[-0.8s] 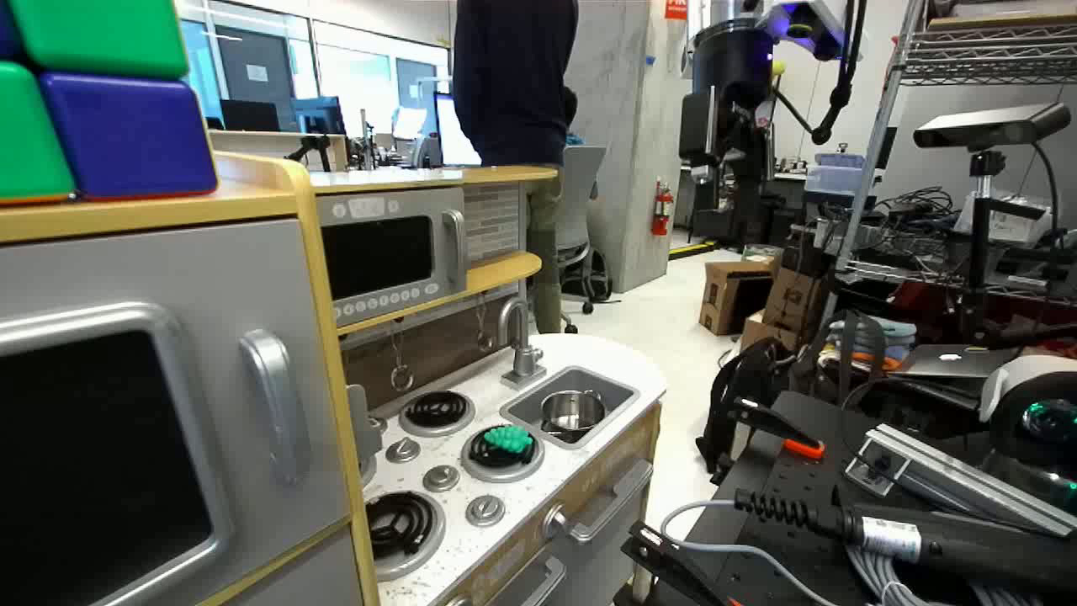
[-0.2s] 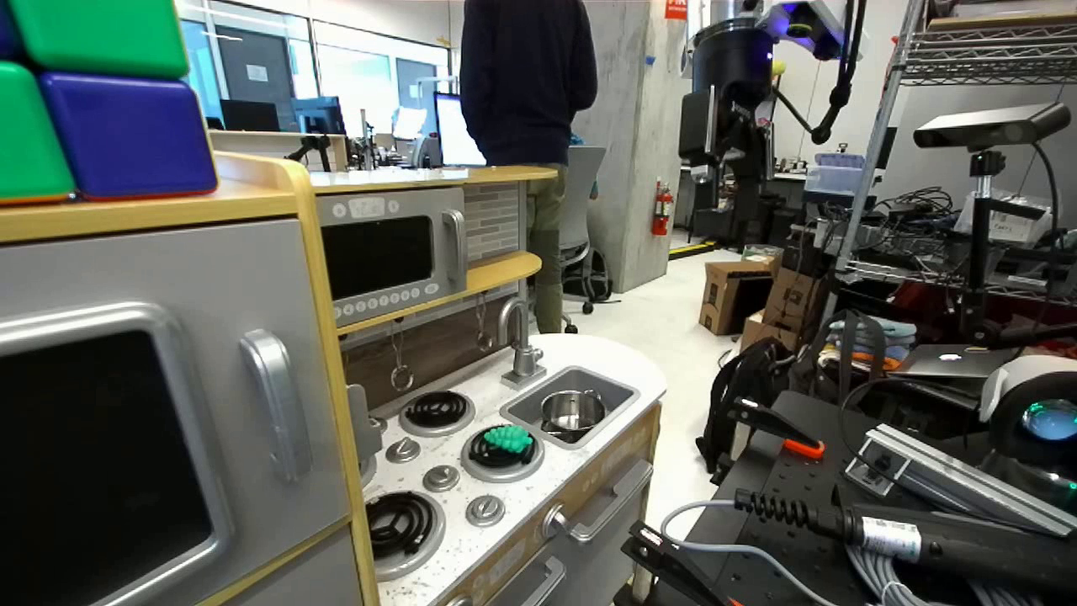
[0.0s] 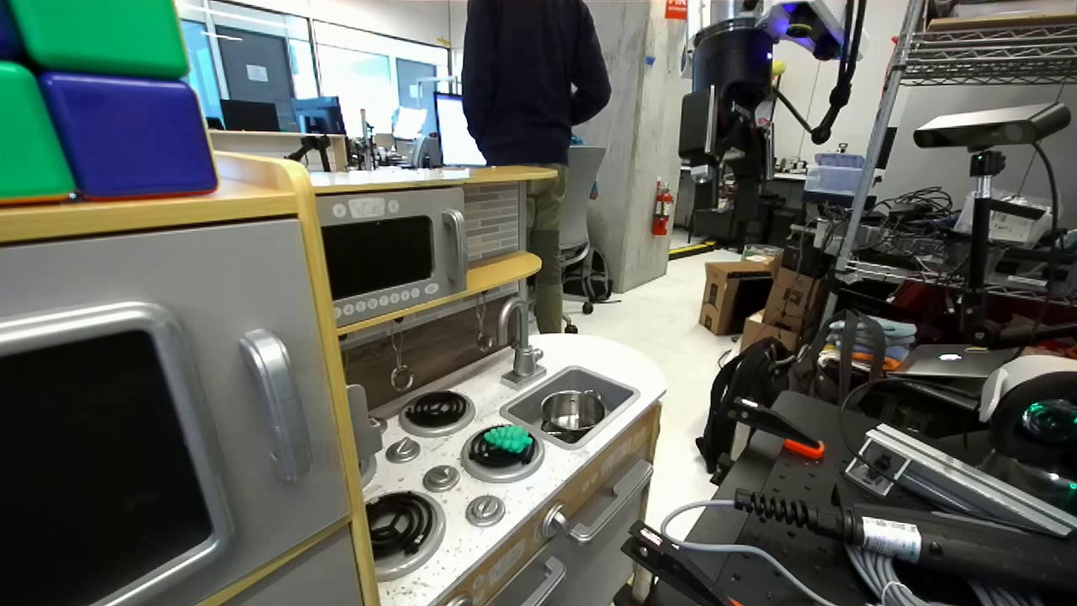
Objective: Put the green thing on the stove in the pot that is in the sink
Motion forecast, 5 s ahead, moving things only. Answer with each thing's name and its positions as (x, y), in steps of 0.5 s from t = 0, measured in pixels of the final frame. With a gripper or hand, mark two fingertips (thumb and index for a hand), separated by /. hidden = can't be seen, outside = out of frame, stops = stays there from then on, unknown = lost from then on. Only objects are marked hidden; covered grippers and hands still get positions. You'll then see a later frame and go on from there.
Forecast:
human hand: outside outside (971, 295)/(951, 308) (949, 280)/(930, 288) (924, 263)/(905, 264) outside outside outside outside outside outside
gripper: (748, 218)/(710, 211) (748, 218)/(710, 211) (748, 218)/(710, 211) (669, 244)/(624, 240) (593, 289)/(545, 298) (585, 287)/(537, 296) (556, 313)/(504, 314) (561, 370)/(521, 388) (541, 383)/(508, 410) (519, 399)/(488, 427) (523, 426)/(493, 457)

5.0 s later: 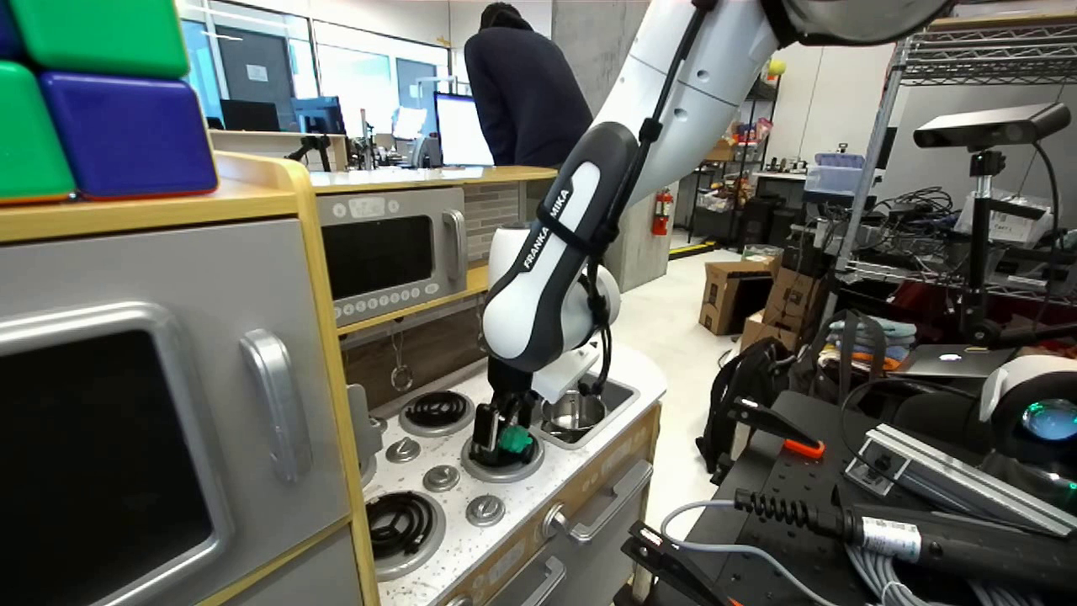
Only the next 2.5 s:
green toy grapes: (508, 439) (508, 439) (526, 429) (545, 417) (564, 406) (572, 421)
gripper: (523, 426)/(493, 457) (514, 440)/(498, 457) (546, 374)/(530, 383) (585, 384)/(566, 389) (576, 413)/(556, 416) (591, 405)/(553, 413)

